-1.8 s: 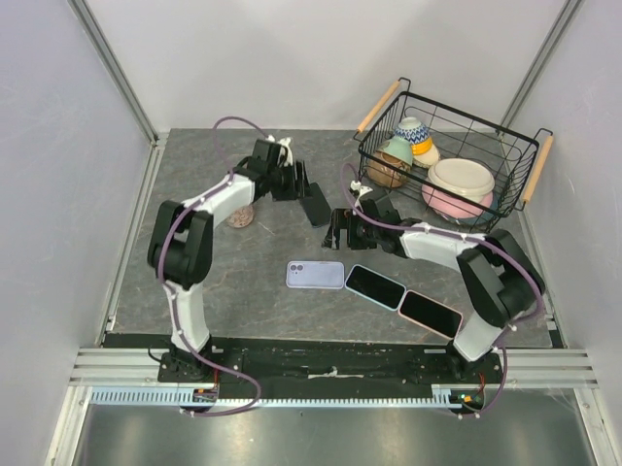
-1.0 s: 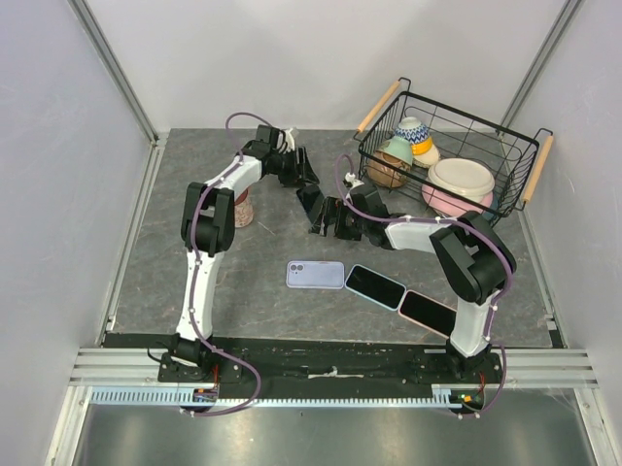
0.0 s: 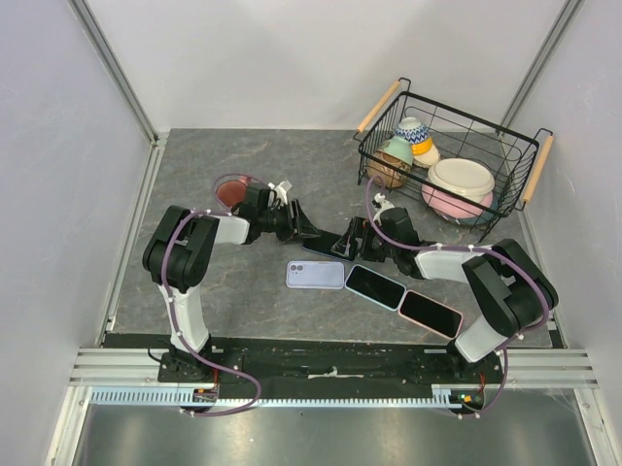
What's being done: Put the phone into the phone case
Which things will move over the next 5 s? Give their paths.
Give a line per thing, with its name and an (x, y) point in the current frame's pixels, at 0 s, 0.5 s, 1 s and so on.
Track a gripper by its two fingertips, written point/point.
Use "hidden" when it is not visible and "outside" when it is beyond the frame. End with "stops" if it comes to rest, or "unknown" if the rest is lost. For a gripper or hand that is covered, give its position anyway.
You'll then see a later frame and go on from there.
black phone: (328, 245) (328, 240) (322, 222) (307, 238) (302, 248) (304, 250) (306, 252) (307, 254) (307, 261) (322, 263) (359, 245)
robot's left gripper: (312, 238)/(321, 234) (327, 240)/(328, 240) (321, 226)/(321, 226) (297, 238)/(298, 238) (294, 249)/(294, 249) (298, 251)/(298, 251) (300, 250)/(300, 251) (300, 255)/(300, 255) (300, 255)/(300, 257) (281, 237)/(295, 241) (261, 252)/(282, 251)
robot's right gripper: (333, 249)/(355, 252) (332, 251)/(353, 254) (338, 243)/(361, 243) (337, 239)/(353, 231) (338, 263)/(343, 253) (327, 268)/(327, 262) (327, 260)/(327, 256) (327, 256)/(327, 254) (328, 258)/(328, 258) (331, 259)/(331, 259) (377, 241)/(377, 241)

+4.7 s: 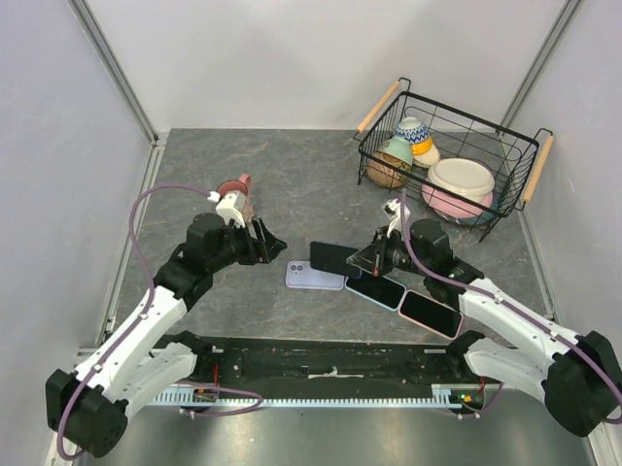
black phone: (337, 259) (371, 238) (350, 254) (325, 253) (317, 244) (318, 257) (319, 268) (317, 270) (315, 271) (312, 271) (306, 272)
robot's left gripper: (266, 243)/(285, 243) (264, 255)/(284, 254) (271, 274)/(290, 272) (273, 277)/(291, 273) (269, 265)/(287, 262) (265, 268)/(284, 265) (266, 269)/(284, 266) (276, 272)/(293, 269) (287, 273)/(301, 269) (286, 272)/(300, 268) (277, 239)/(287, 239)
robot's right gripper: (349, 258)/(349, 258) (381, 238)/(381, 238) (360, 252)/(360, 252) (337, 251)/(337, 251) (331, 238)/(331, 238) (333, 252)/(333, 252) (334, 263)/(334, 263) (332, 266)/(332, 266) (329, 268)/(329, 268) (327, 269)/(327, 269) (323, 270)/(323, 270)

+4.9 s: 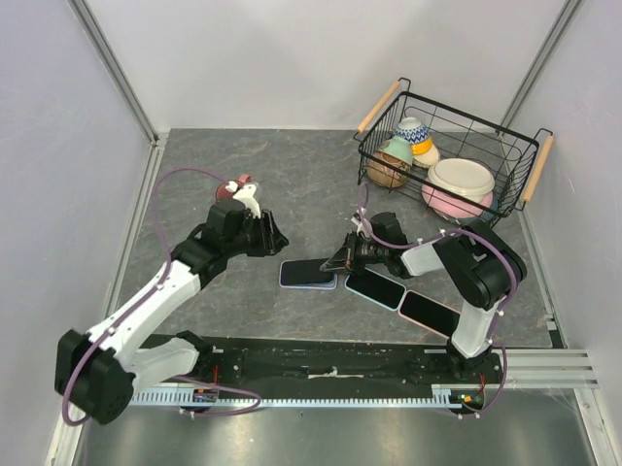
black phone: (307, 272) (299, 273) (295, 274) (294, 274) (294, 274) (294, 274) (294, 274) (293, 275) (291, 275) stops
lavender phone case: (308, 275) (300, 274) (295, 275) (294, 275) (294, 275) (294, 275) (294, 275) (293, 275) (291, 276) stops
robot's left gripper: (275, 241)/(287, 241) (294, 264)/(294, 264) (309, 274)/(309, 274) (310, 275)/(310, 275) (311, 281)/(311, 281) (304, 286)/(304, 286) (298, 285)/(298, 285) (261, 267)/(269, 262) (264, 275)/(271, 271) (265, 275)/(272, 271) (280, 266)/(280, 266)
robot's right gripper: (323, 270)/(323, 270) (315, 270)/(315, 270) (311, 272)/(311, 272) (310, 273)/(312, 274) (307, 274)/(314, 275) (303, 275)/(316, 275) (302, 276)/(316, 275) (302, 277)/(316, 276) (304, 276)/(313, 277) (305, 275)/(311, 276) (301, 277)/(307, 278)

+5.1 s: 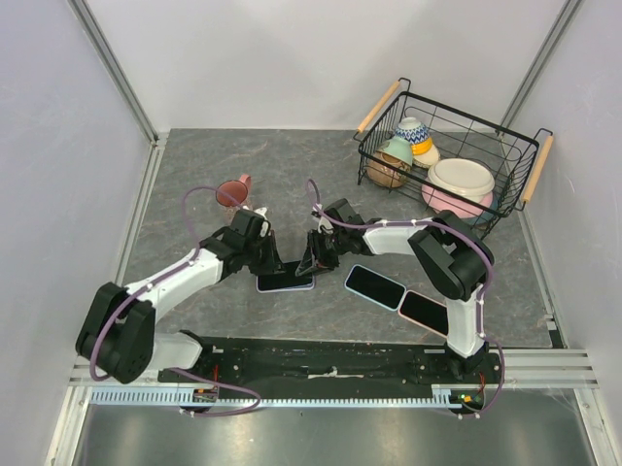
robot's left gripper: (284, 268)/(284, 268) (293, 275)/(293, 275) (295, 278)/(295, 278) (299, 277)/(299, 277) (300, 277)/(300, 277) (301, 276)/(301, 276) stops
robot's right gripper: (301, 277)/(307, 278) (300, 277)/(306, 278) (300, 278)/(312, 277) (314, 281)/(328, 279) (326, 283)/(338, 284) (317, 288)/(325, 290) (312, 285)/(316, 286) (315, 285)/(316, 285) (320, 263)/(330, 267) (315, 264)/(319, 266) (310, 263)/(313, 264)

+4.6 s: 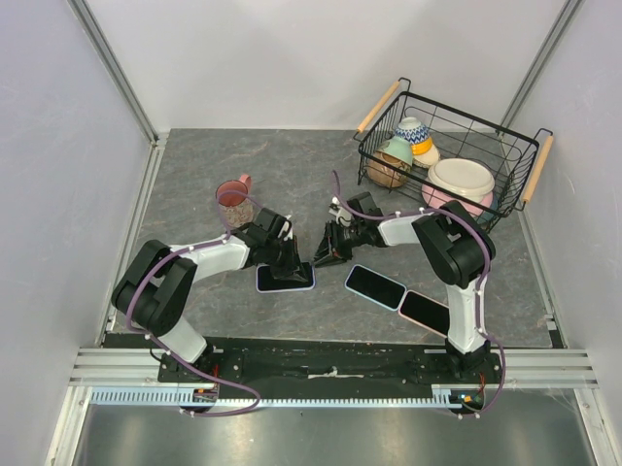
black phone: (286, 277) (286, 277) (286, 277) (286, 277) (286, 277) (285, 276) (284, 276) (283, 279) (297, 284) (306, 286) (305, 282)
lavender phone case: (286, 278) (286, 278) (286, 278) (286, 278) (286, 278) (285, 277) (284, 276) (283, 279) (297, 284) (306, 286) (305, 282)
robot's left gripper: (305, 279)/(305, 279) (305, 279)/(305, 279) (306, 278)/(306, 278) (305, 276)/(305, 276) (305, 275)/(305, 275) (291, 273)/(291, 273) (275, 283)/(279, 281) (269, 302)/(278, 295) (281, 287)/(291, 281) (293, 280)/(303, 276) (285, 293)/(295, 289)
robot's right gripper: (312, 263)/(316, 265) (310, 263)/(313, 264) (312, 265)/(314, 265) (313, 265)/(315, 264) (314, 264)/(315, 264) (311, 260)/(312, 259) (308, 257)/(320, 254) (296, 269)/(306, 267) (305, 299)/(312, 299) (308, 307)/(316, 308) (308, 295)/(317, 296)

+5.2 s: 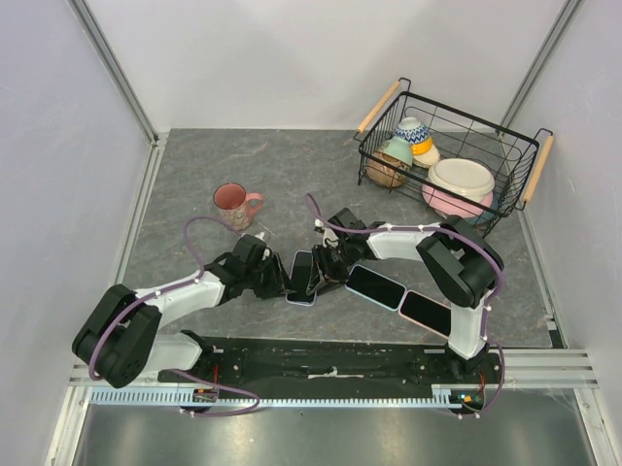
robot's right gripper: (310, 291)/(318, 292) (312, 291)/(320, 292) (314, 293)/(322, 294) (316, 297)/(323, 298) (320, 299)/(323, 300) (318, 300)/(323, 300) (317, 302)/(322, 300) (314, 296)/(314, 296) (315, 291)/(318, 290) (332, 293)/(351, 292) (326, 297)/(344, 296)

